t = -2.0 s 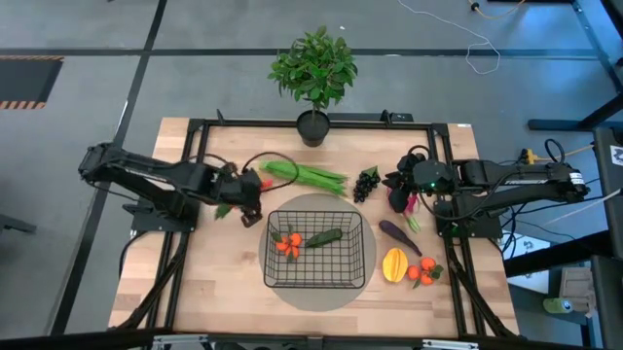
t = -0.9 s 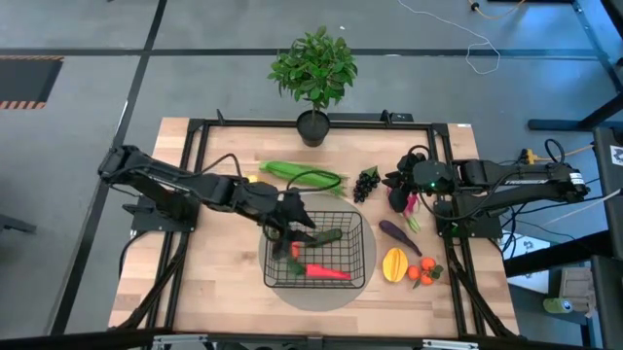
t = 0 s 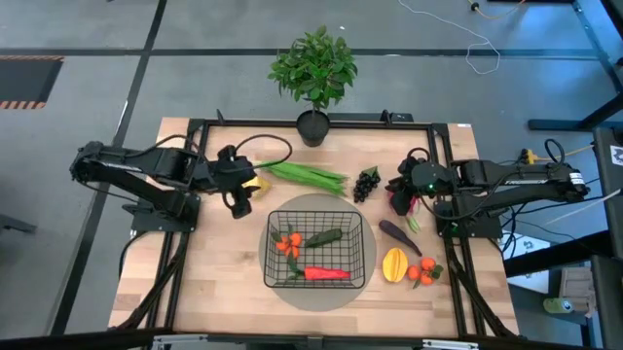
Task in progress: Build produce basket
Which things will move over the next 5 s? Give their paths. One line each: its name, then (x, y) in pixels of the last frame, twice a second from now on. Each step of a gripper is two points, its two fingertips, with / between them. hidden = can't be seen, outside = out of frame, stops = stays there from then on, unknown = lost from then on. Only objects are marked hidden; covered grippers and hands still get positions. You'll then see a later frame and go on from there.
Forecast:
pink dragon fruit: (402, 199) (402, 199) (402, 199) (402, 199) (402, 199) (402, 199) (397, 192) (397, 163) (340, 193) (326, 227) (328, 234)
robot's left gripper: (257, 175)/(260, 186) (244, 165)/(247, 176) stops
robot's right gripper: (385, 188)/(389, 184) (389, 191)/(393, 187) (411, 203)/(417, 201) (410, 215)/(416, 213) (408, 221)/(415, 218) (405, 221)/(411, 219) (407, 216)/(407, 216) (389, 181)/(389, 181) (354, 210)/(354, 210) (345, 244)/(345, 243) (344, 245)/(344, 244)

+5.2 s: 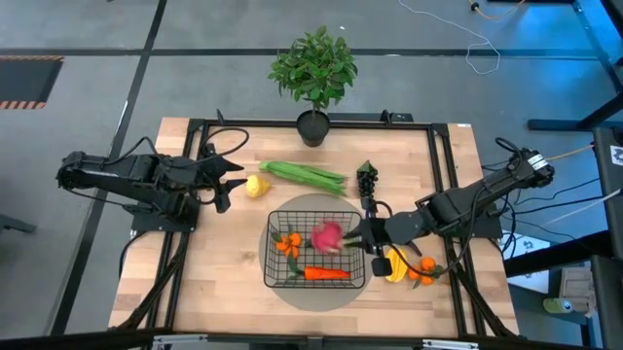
pink dragon fruit: (329, 237) (340, 260) stops
robot's right gripper: (344, 247)/(343, 241) (345, 248)/(343, 240) (348, 202)/(352, 195) (372, 177)/(378, 173) (372, 173)/(378, 172) (365, 176)/(371, 175) (356, 178)/(362, 177) (343, 164)/(348, 162) (363, 168)/(369, 166) (363, 171)/(372, 169) (361, 178)/(372, 175)

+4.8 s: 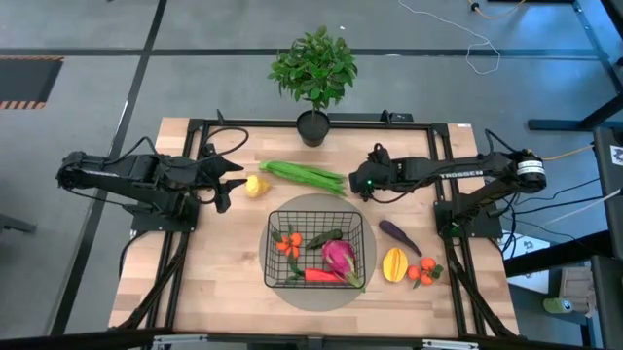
black grape bunch: hidden hidden hidden hidden hidden hidden (310, 230) (309, 235) (308, 243) (307, 250) (307, 250)
robot's right gripper: (361, 174)/(372, 171) (360, 185)/(371, 182) (361, 183)/(369, 180) (360, 180)/(361, 179) (337, 175)/(337, 175) (331, 218)/(331, 218) (321, 238)/(321, 237) (319, 236)/(319, 234) (315, 240)/(316, 229) (314, 237)/(316, 224) (331, 239)/(332, 226)

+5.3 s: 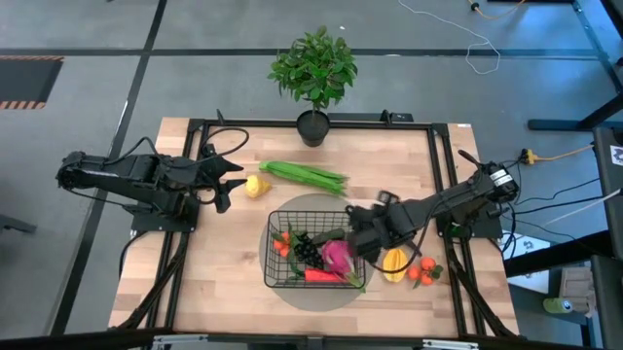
purple eggplant: (398, 235) (398, 235) (398, 235) (396, 233) (383, 236) (375, 239) stops
robot's right gripper: (366, 230)/(371, 219) (400, 230)/(406, 220) (407, 231)/(415, 224) (396, 234)/(403, 227) (386, 234)/(392, 226) (372, 235)/(376, 227) (376, 238)/(380, 229) (371, 238)/(374, 229) (371, 245)/(369, 234) (373, 238)/(374, 227) (377, 240)/(379, 230)

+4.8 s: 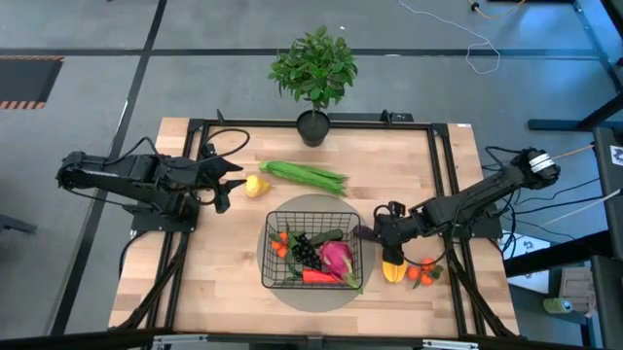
purple eggplant: (374, 235) (374, 235) (374, 229) (372, 209) (358, 193) (325, 225) (320, 228) (321, 230) stops
robot's right gripper: (376, 243)/(378, 233) (373, 242)/(376, 232) (373, 236)/(376, 226) (380, 215)/(382, 212) (356, 193)/(358, 189) (321, 233)/(321, 227) (315, 231)/(315, 226) (315, 233)/(315, 224) (315, 234)/(315, 223) (315, 234)/(315, 223) (338, 214)/(342, 203)

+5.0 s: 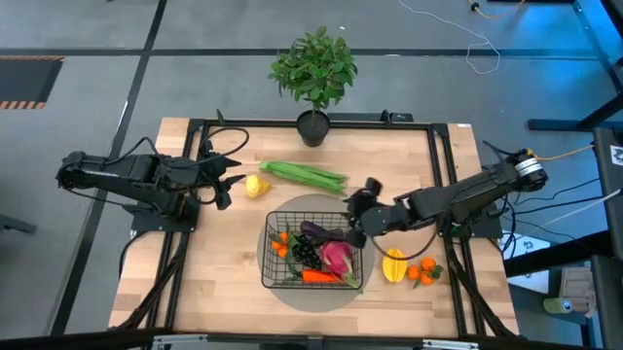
robot's right gripper: (338, 214)/(342, 203) (375, 214)/(380, 206) (374, 213)/(380, 205) (377, 234)/(383, 226) (376, 242)/(383, 236) (386, 246)/(395, 242) (383, 250)/(392, 245) (389, 257)/(399, 255) (388, 262)/(398, 260) (394, 259)/(397, 258) (404, 249)/(404, 249)

